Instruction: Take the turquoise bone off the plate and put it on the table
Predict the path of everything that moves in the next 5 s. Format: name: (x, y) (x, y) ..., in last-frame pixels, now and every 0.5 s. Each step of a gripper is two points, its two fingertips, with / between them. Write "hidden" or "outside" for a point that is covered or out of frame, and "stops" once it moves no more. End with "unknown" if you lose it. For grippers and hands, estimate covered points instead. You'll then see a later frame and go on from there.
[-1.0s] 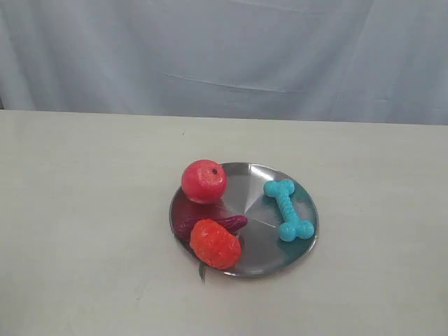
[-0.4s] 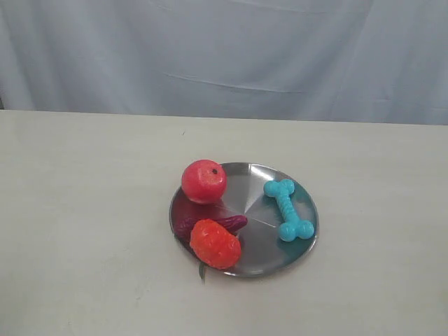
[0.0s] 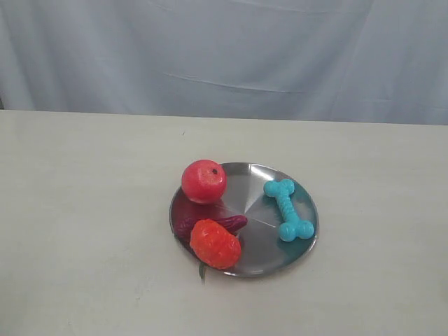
turquoise toy bone: (288, 210) (288, 210) (288, 210) (288, 210) (288, 210) (288, 210) (288, 210) (288, 210) (286, 175) (377, 104) (365, 177)
robot's right gripper: outside outside outside (379, 81)/(379, 81) (313, 123)/(314, 123) (283, 193)/(311, 183) (273, 205)/(299, 196) (272, 214)/(294, 208) (275, 179)/(291, 175) (362, 102)/(384, 100) (374, 182)/(394, 185)

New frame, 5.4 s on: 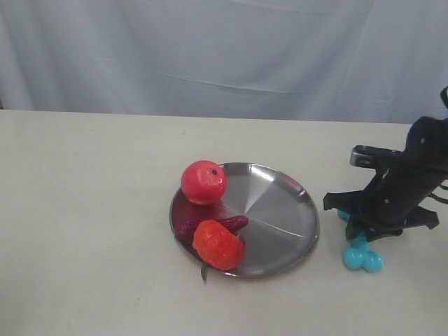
robot's right gripper: (349, 232)/(367, 236) (325, 223)/(364, 226) (394, 94)/(397, 94) outside outside outside outside outside outside stops

